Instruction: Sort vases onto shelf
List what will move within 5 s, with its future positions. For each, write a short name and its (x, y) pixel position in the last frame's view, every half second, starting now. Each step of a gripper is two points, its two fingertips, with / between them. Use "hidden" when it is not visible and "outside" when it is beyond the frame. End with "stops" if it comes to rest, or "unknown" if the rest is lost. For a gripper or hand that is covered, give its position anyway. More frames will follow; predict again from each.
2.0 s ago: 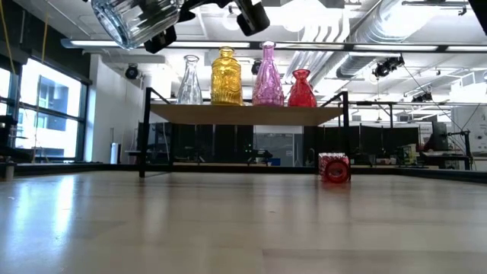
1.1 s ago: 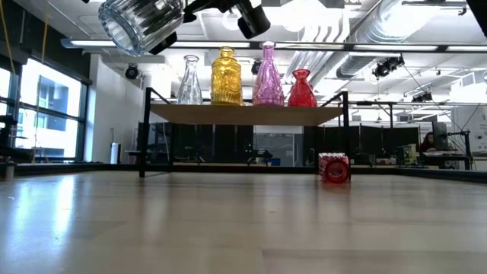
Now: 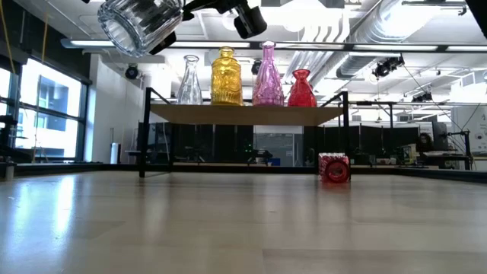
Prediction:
robot's left gripper: (183, 18)/outside (156, 26)/(152, 10) (153, 35)/(152, 31) (119, 45)/(117, 42) (161, 132)/(160, 131) (163, 138)/(163, 136) (151, 122)/(150, 121) (149, 123)/(149, 122) (150, 122)/(150, 121) (153, 95)/(152, 93) (110, 28)/(108, 26)
robot's right gripper: (176, 1)/(182, 11) (177, 0)/(183, 10) (196, 18)/(203, 27) (240, 51)/(246, 57) (242, 58)/(248, 64) (270, 70)/(275, 73) (322, 109)/(329, 111) (349, 111)/(356, 112) (341, 67)/(345, 69) (353, 72)/(356, 74) (355, 74)/(359, 75)

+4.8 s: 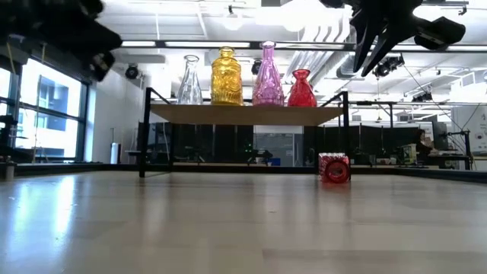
robot's left gripper: (123, 45)/(121, 43) (110, 58)/(108, 56) (113, 71)/(112, 70) stops
robot's right gripper: (355, 73)/(359, 75) (350, 77)/(354, 78) (349, 77)/(352, 79) (344, 79)/(347, 81) (349, 110)/(352, 111) (326, 131)/(338, 136) (320, 137)/(350, 148) (322, 157)/(354, 166) (316, 165)/(347, 175) (316, 173)/(345, 182) (323, 175)/(339, 180)

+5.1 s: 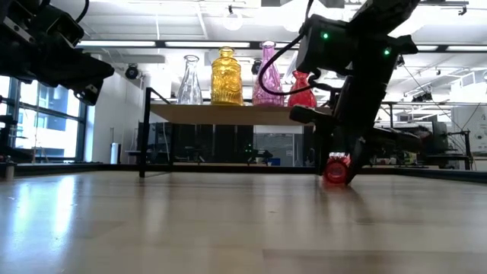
tall red ribbed vase: (335, 168) (341, 156) (347, 144) (349, 132) (347, 94) (336, 70) (324, 70) (317, 74) (315, 80) stops
robot's right gripper: (324, 176)/(341, 181) (329, 127)/(346, 134) (343, 107)/(360, 114) (345, 96)/(363, 105) (344, 64)/(360, 71) (333, 41)/(347, 46) (313, 45)/(326, 50) (310, 54)/(323, 58) (308, 60)/(321, 64) (305, 62)/(319, 67) (304, 66)/(319, 70)

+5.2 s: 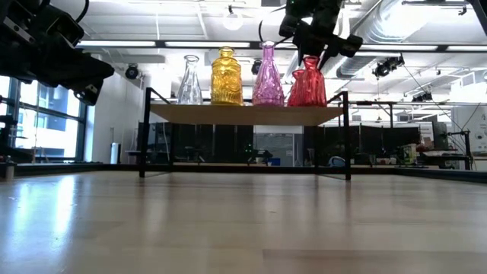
robot's right gripper: (301, 66)/(317, 71) (301, 65)/(317, 70) (300, 67)/(320, 73) (299, 50)/(320, 59) (319, 25)/(337, 38) (311, 41)/(324, 57) (312, 71)/(322, 85) (313, 75)/(323, 84) (304, 78)/(316, 88) (298, 79)/(311, 89) (296, 76)/(309, 87)

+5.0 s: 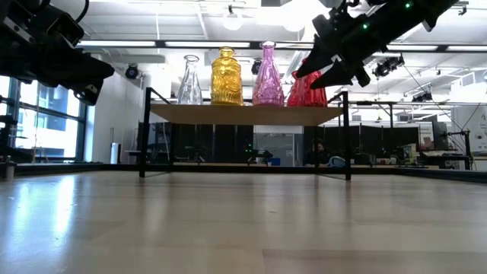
robot's left gripper: (112, 72)/(111, 70) (112, 72)/(111, 70) (112, 72)/(111, 70) (112, 72)/(111, 70) (112, 72)/(111, 70) (114, 72)/(113, 70) (117, 56)/(116, 54) (117, 57)/(116, 55) (119, 57)/(118, 55) (119, 57)/(118, 55) (112, 51)/(111, 49)
robot's right gripper: (296, 76)/(309, 87) (295, 56)/(306, 73) (302, 36)/(309, 62) (302, 18)/(306, 57) outside/(271, 21) outside outside outside/(386, 3) outside/(392, 23) (411, 20)/(389, 49) (409, 36)/(390, 65)

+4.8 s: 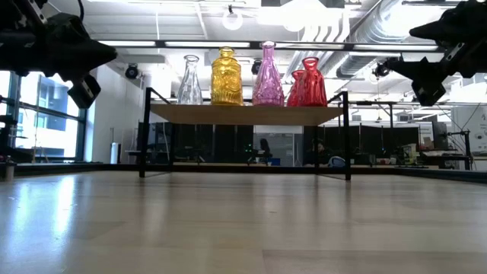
robot's left gripper: (116, 56)/(115, 53) (91, 11)/(89, 8) outside (77, 22)/(77, 19) outside outside outside outside outside outside outside

